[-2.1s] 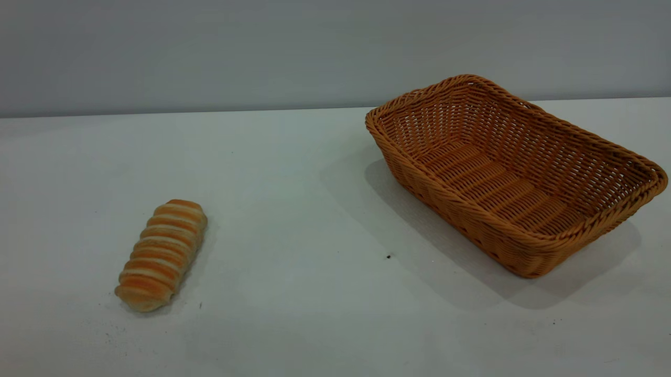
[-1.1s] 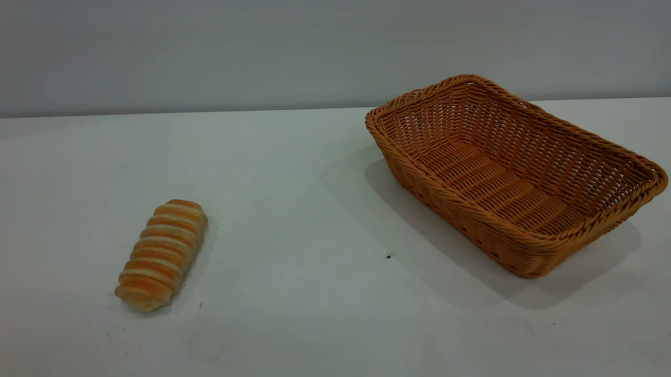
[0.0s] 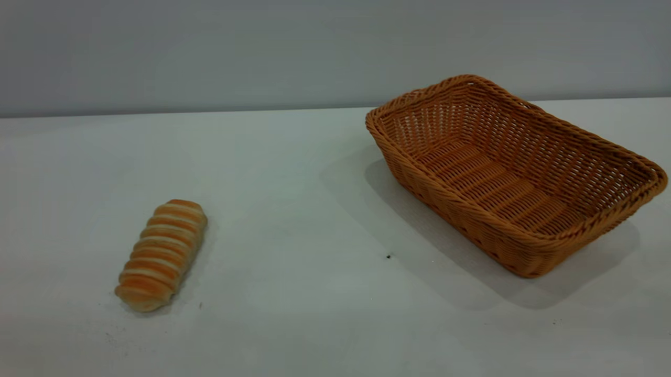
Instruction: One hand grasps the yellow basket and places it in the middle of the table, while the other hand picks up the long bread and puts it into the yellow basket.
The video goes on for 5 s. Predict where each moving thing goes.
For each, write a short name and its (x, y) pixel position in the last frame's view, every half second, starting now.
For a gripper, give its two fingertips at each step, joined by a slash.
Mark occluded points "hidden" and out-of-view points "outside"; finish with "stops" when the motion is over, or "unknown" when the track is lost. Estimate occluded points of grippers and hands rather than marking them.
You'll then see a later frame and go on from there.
yellow-brown wicker basket: (512, 176) (512, 176) (512, 176) (512, 176) (511, 176) (507, 174) (458, 183) (414, 217) (354, 212) (358, 222) (358, 222)
robot's left gripper: outside outside outside outside outside outside outside outside outside outside (37, 196)/(87, 189)
robot's right gripper: outside outside outside (654, 149)/outside (592, 211)/(644, 237) (552, 216)/(596, 242) (565, 222)/(572, 225) (536, 225)/(544, 227) (476, 212)/(484, 214) (462, 213)/(507, 220) (474, 167)/(519, 167)

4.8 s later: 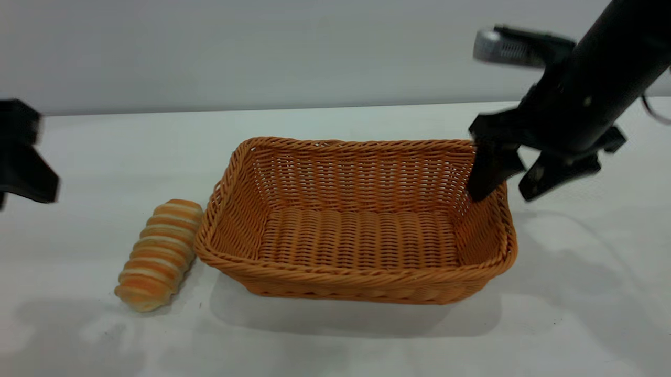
long ridged bread: (161, 254) (161, 254) (161, 254) (159, 209) (156, 164) (211, 116) (269, 160) (315, 196) stops
robot's left gripper: (3, 197)/(56, 189) (92, 202)/(136, 197) (139, 238)/(177, 234) (159, 243)/(181, 241) (159, 154)/(164, 153) (254, 85)/(260, 85) (308, 146)/(315, 147) (298, 118)/(346, 125) (192, 24)/(237, 36) outside outside
robot's right gripper: (470, 198)/(518, 199) (478, 105)/(523, 107) (486, 65)/(531, 67) (486, 66)/(531, 67) (487, 66)/(531, 67) (487, 66)/(531, 66) (487, 63)/(531, 63) (496, 19)/(541, 19) outside outside outside

